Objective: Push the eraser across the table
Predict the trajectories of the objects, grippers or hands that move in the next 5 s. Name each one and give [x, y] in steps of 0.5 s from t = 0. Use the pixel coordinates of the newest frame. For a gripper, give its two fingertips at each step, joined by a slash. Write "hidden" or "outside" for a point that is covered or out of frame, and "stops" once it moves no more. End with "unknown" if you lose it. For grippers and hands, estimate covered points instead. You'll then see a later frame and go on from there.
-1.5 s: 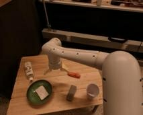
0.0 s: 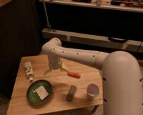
robot's right gripper: [66, 73]/[47, 75] [66, 73]/[47, 75] [66, 73]/[47, 75] [70, 74]/[50, 75] [75, 75]/[54, 75] [78, 75]/[57, 76] [80, 76]/[60, 76] [82, 77]/[61, 77] [84, 79]/[63, 79] [84, 80]/[64, 80] [84, 81]/[64, 81]

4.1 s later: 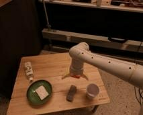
robot's right gripper: [84, 79]/[64, 80] [84, 80]/[64, 80] [84, 81]/[64, 81] [84, 82]/[64, 82] [84, 82]/[64, 82] [84, 82]/[64, 82] [84, 82]/[64, 82] [84, 82]/[63, 81] [84, 83]/[63, 82] stops

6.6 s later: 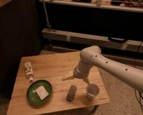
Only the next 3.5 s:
robot's right gripper: [85, 84]/[64, 81] [85, 85]/[65, 82] [79, 86]/[68, 84] [76, 89]/[74, 89] [81, 93]/[79, 93] [78, 93]/[77, 93] [83, 99]/[82, 99] [83, 101]/[82, 101]

